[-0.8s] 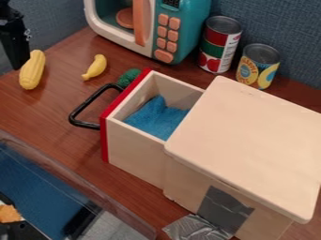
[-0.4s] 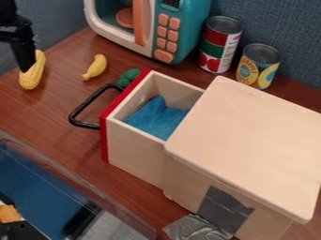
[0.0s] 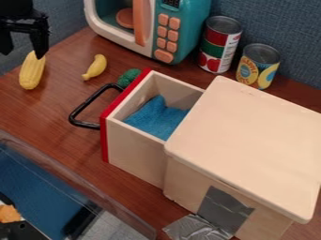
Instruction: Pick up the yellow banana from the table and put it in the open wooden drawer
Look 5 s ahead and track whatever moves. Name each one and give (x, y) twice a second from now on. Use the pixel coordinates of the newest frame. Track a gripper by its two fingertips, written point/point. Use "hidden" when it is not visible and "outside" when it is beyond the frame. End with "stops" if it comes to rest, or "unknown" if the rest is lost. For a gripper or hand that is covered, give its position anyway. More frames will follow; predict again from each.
yellow toy banana: (96, 68) (96, 68) (96, 68) (96, 68) (88, 61) (83, 42) (94, 38) (124, 65) (148, 84) (162, 93) (165, 105)
black robot gripper: (6, 55)/(40, 59) (32, 59)/(65, 63) (59, 62)/(90, 67) (82, 69)/(110, 73) (80, 64)/(101, 67) (76, 43)/(97, 47) (88, 38)/(111, 43) (119, 66)/(141, 71) (142, 86)/(165, 92) (156, 96)/(179, 101) (155, 105)/(181, 109)

